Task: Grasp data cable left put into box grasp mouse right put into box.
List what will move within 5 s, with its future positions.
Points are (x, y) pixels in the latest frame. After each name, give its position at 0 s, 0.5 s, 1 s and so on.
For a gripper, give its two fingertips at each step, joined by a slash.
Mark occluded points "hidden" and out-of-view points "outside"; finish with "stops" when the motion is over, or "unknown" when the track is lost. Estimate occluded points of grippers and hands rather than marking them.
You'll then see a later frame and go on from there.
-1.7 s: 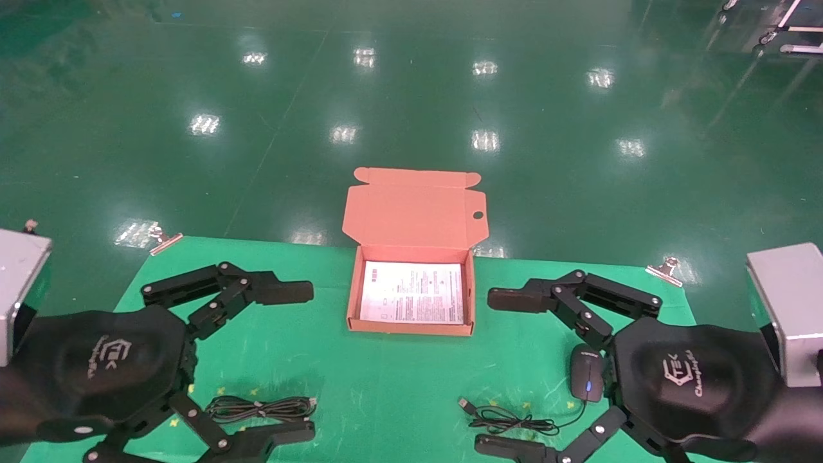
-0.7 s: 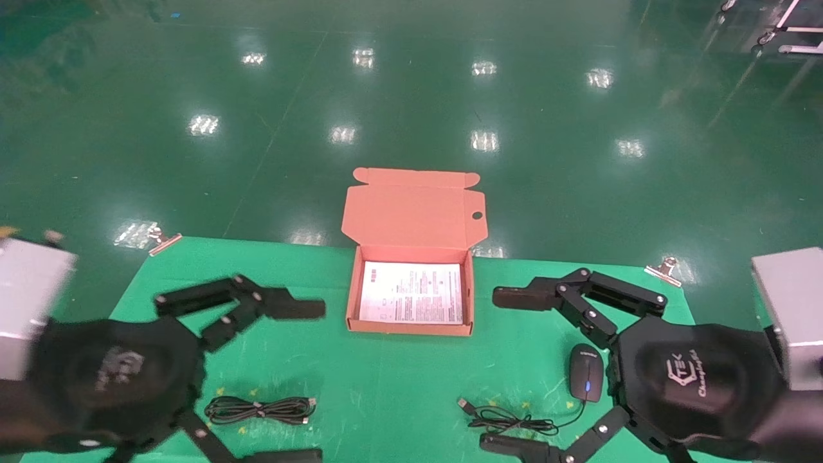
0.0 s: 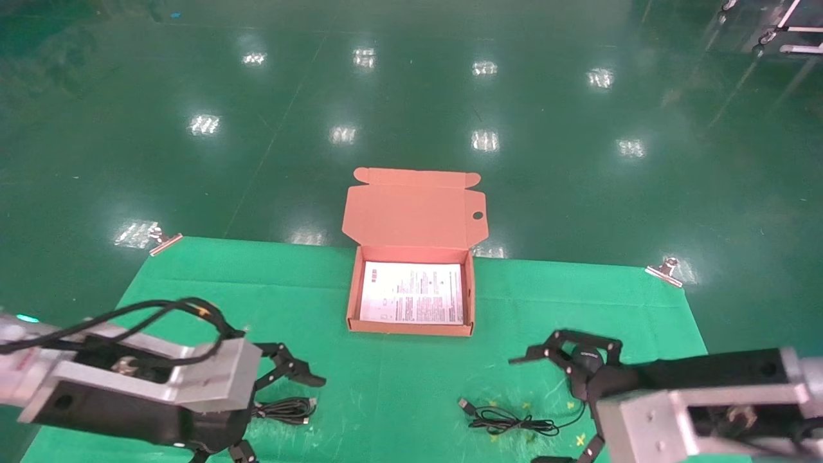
black coiled data cable: (261, 410) (261, 410) (261, 410) (261, 410) (261, 410) (261, 410) (262, 411) (262, 411) (260, 408) (263, 310) (277, 203)
black wired mouse: (586, 373) (586, 373) (586, 373) (586, 373) (586, 373) (586, 373) (586, 373) (586, 373) (586, 371) (561, 310) (483, 198)
robot's left gripper: outside/(313, 403) outside/(272, 400) (249, 446)/(268, 389) (260, 445)/(271, 392) (255, 444)/(264, 393) (250, 441)/(258, 391) (253, 436)/(259, 398) (257, 426)/(260, 409) (257, 412)/(259, 405) (260, 312)/(261, 306) (277, 200)/(277, 194)
robot's right gripper: (540, 456)/(520, 379) (571, 448)/(541, 391) (562, 441)/(536, 388) (539, 440)/(520, 387) (535, 438)/(517, 387) (536, 432)/(520, 384) (532, 427)/(519, 389) (527, 417)/(521, 399) (528, 400)/(527, 395) (534, 265)/(534, 262) (459, 121)/(459, 118)

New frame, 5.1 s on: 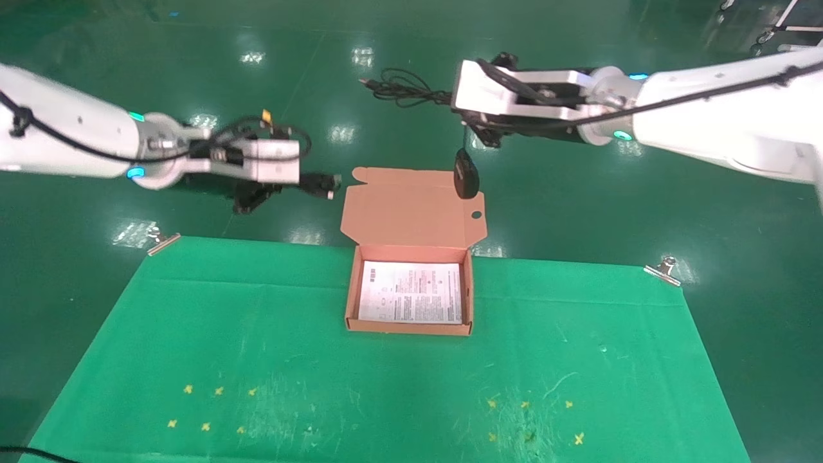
black coiled data cable: (280, 183) (284, 148) (270, 170) (246, 180) (225, 185) (225, 185) (248, 192) (276, 199) (312, 212) (373, 246) (400, 273)
black wired mouse: (465, 174) (410, 158) (419, 201) (411, 239) (396, 273) (373, 296) (375, 304) (384, 307) stops
robot's left gripper: (279, 186)/(279, 179) (281, 158)/(280, 151) (259, 181)/(258, 174) (219, 196)/(218, 189) (216, 198)/(215, 191) (216, 198)/(215, 191) (216, 198)/(215, 192) (245, 205)/(244, 199) (334, 228)/(334, 222) (376, 253)/(377, 248) (401, 277)/(402, 271)
robot's right gripper: (445, 108)/(446, 105) (416, 88)/(416, 85) (409, 134)/(409, 131) (397, 188)/(397, 185) (373, 222)/(374, 219) (372, 251)/(373, 248) (410, 277)/(411, 275) (422, 276)/(424, 271) (485, 245)/(494, 227) (548, 231)/(567, 196) (581, 227)/(609, 182)

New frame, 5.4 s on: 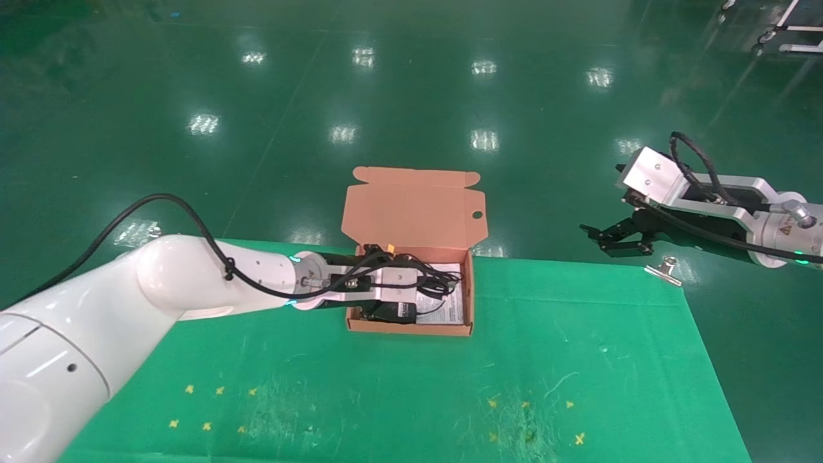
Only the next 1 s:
robot's left gripper: (402, 287)/(402, 282) (398, 281)/(400, 269) (378, 220)/(378, 187)
robot's right gripper: (588, 226)/(617, 178) (590, 217)/(620, 168) (607, 160)/(642, 104)

